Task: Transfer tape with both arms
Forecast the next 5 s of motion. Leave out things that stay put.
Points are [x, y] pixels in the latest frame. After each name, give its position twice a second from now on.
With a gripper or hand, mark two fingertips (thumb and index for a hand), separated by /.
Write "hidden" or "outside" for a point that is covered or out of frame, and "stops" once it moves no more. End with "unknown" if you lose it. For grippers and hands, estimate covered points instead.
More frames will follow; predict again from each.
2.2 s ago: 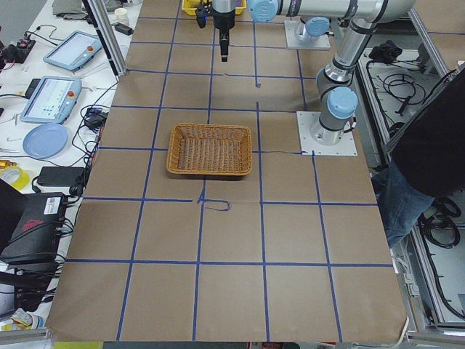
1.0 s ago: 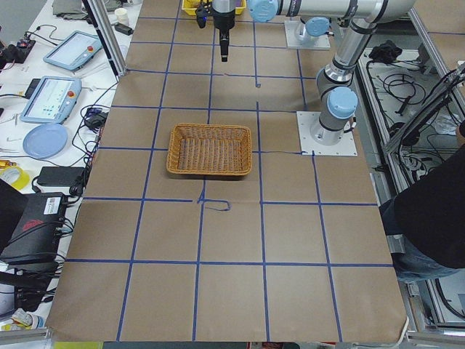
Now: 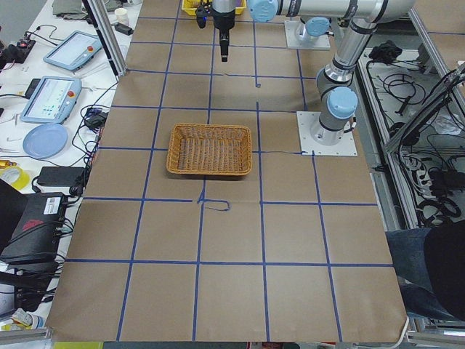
hand on the left: outside outside outside outside outside outside outside [420, 148]/[413, 151] [421, 150]/[413, 149] [418, 164]/[405, 161] [417, 176]/[401, 172]
hand on the right: outside outside outside outside outside outside outside [426, 140]/[416, 137] [434, 143]/[430, 137] [434, 159]/[435, 150] [433, 173]/[436, 164]
robot's right gripper: outside outside outside outside outside outside outside [218, 4]/outside [219, 3]/[220, 1] outside [211, 7]/[211, 6]

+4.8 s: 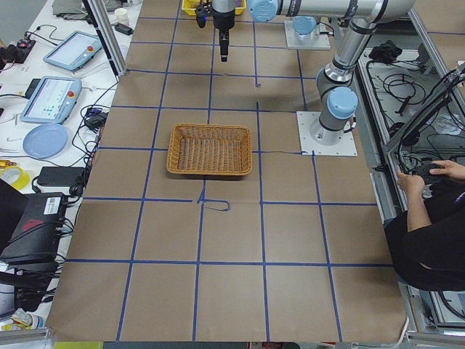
hand on the left: [415, 175]/[398, 172] [420, 176]/[405, 173] [424, 177]/[412, 174] [430, 178]/[419, 176] [439, 181]/[428, 180] outside outside outside outside outside outside
hand on the right: [430, 172]/[432, 162] [436, 174]/[439, 166] [442, 177]/[446, 170] [446, 179]/[452, 173] outside outside outside outside outside outside outside
robot's left gripper: [225, 62]/[224, 48] [225, 62]/[224, 48] [225, 63]/[225, 48] [223, 63]/[223, 48] [223, 63]/[223, 48] [223, 64]/[223, 49] [216, 74]/[215, 60] [219, 74]/[215, 62] [235, 78]/[231, 67] [239, 81]/[236, 71] [236, 78]/[235, 75]
robot's right gripper: outside [210, 28]/[211, 26] [221, 60]/[222, 58] [232, 75]/[232, 72] [232, 79]/[232, 74] [222, 65]/[223, 55] [216, 33]/[215, 23] [220, 12]/[219, 3] [226, 3]/outside stops

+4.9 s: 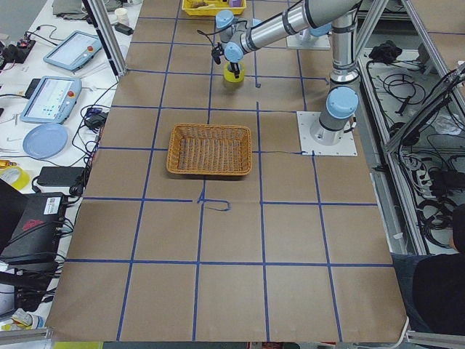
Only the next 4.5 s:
yellow tape roll: [234, 72] [216, 66] [210, 90] [205, 119] [210, 142] [211, 147] stops
hand on the left: outside outside outside outside [450, 145]/[461, 146] [442, 135]/[453, 133] [431, 122]/[441, 116] [420, 126]/[426, 120] [408, 133]/[409, 128] [397, 140]/[392, 135]
robot's left gripper: [238, 79]/[237, 76] [216, 74]/[216, 71] [200, 93]/[200, 90] [200, 128]/[201, 124] [206, 152]/[207, 148] [206, 156]/[210, 148] [197, 126]/[201, 111] [201, 69]/[202, 56] [213, 53]/[215, 39] [215, 50]/[216, 35]

